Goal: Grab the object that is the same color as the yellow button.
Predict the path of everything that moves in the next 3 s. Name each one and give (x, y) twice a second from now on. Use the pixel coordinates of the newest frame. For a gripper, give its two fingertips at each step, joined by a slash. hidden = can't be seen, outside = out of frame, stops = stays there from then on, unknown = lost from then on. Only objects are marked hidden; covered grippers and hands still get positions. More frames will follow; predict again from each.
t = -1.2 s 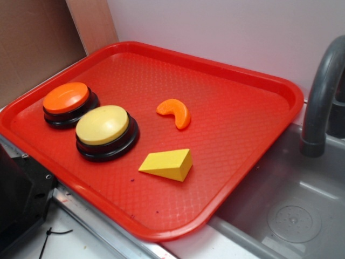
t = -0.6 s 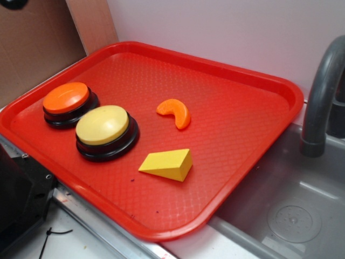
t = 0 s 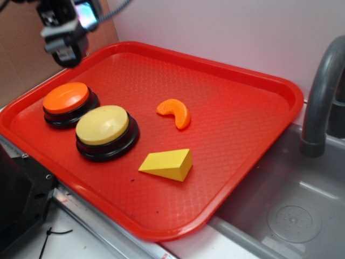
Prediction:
yellow wedge block: (169, 165) (169, 165) (169, 165) (169, 163) (170, 159) (139, 117) (89, 50)
robot's right gripper: (97, 32)/(86, 58) (152, 75)/(128, 110) (180, 119)/(160, 159) (194, 143)/(179, 183) (195, 150)/(182, 180) (177, 135)/(171, 161) (108, 37)/(120, 50)

